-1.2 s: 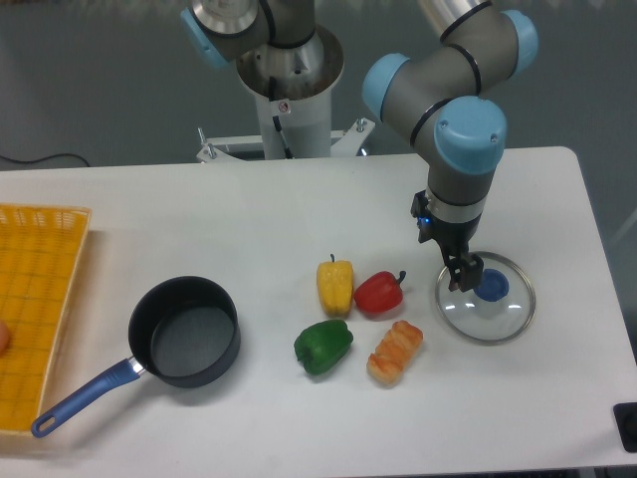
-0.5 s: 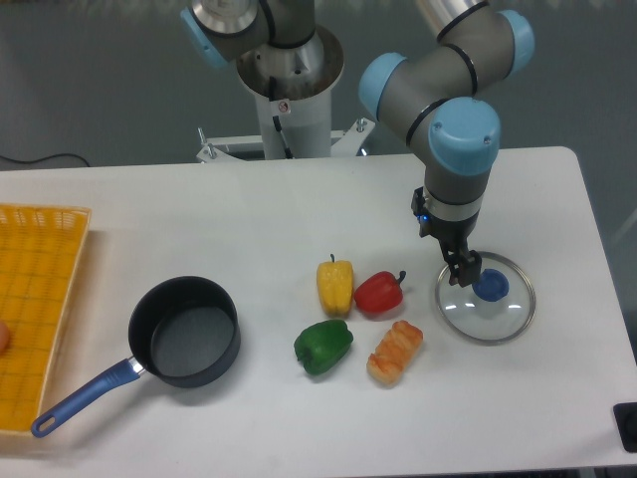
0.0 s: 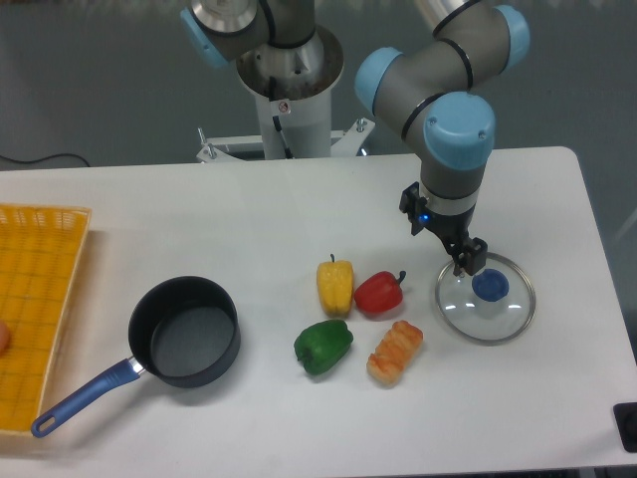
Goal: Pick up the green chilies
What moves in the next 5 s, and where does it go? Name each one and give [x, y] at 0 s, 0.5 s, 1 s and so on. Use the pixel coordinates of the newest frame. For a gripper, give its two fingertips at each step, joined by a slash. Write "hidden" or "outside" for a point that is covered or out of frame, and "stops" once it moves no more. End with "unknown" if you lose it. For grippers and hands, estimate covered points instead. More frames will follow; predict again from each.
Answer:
gripper: [457, 269]/[418, 232] [426, 282]/[384, 248] [370, 315]/[334, 275] [356, 327]/[320, 288] [367, 339]/[329, 302] [367, 346]/[330, 309] [354, 350]/[317, 313] [346, 351]/[310, 315] [339, 358]/[305, 323] [332, 355]/[307, 329] [341, 350]/[318, 326]

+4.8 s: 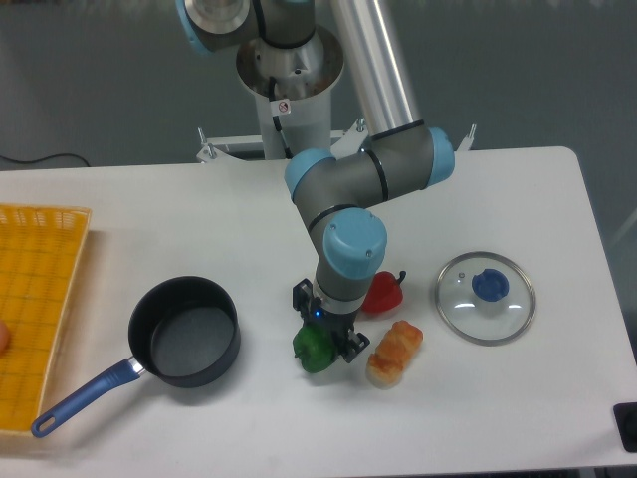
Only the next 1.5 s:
green bell pepper: [320, 346] [342, 336] [367, 323] [390, 311]
gripper: [334, 353]/[310, 329] [361, 342]/[338, 319] [382, 331]/[361, 306] [408, 316]/[387, 292]

